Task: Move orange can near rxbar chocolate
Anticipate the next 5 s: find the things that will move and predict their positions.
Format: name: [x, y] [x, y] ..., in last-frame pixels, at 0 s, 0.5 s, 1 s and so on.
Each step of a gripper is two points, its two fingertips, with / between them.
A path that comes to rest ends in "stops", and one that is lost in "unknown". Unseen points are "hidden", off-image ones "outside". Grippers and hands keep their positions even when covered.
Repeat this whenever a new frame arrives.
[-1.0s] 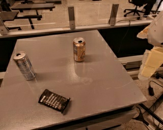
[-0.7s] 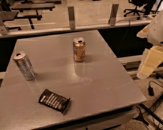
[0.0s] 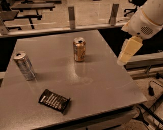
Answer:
orange can: [79, 50] [79, 50] [79, 50] [79, 50] [79, 50] [79, 50] [79, 51] [77, 52] [76, 54] [71, 61] [68, 69]
robot gripper: [120, 64]/[119, 59] [106, 58]/[106, 52] [92, 52]/[92, 46] [85, 52]/[85, 46] [81, 54]/[81, 46] [78, 54]/[77, 45] [76, 55]/[75, 46] [75, 55]/[74, 46] [74, 56]/[72, 47] [70, 64]/[67, 53] [67, 73]/[63, 60]

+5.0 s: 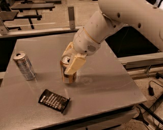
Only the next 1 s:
orange can: [68, 69] [68, 72] [68, 75]
robot gripper: [67, 73]/[63, 60] [67, 77]/[63, 64] [67, 80]/[62, 67]

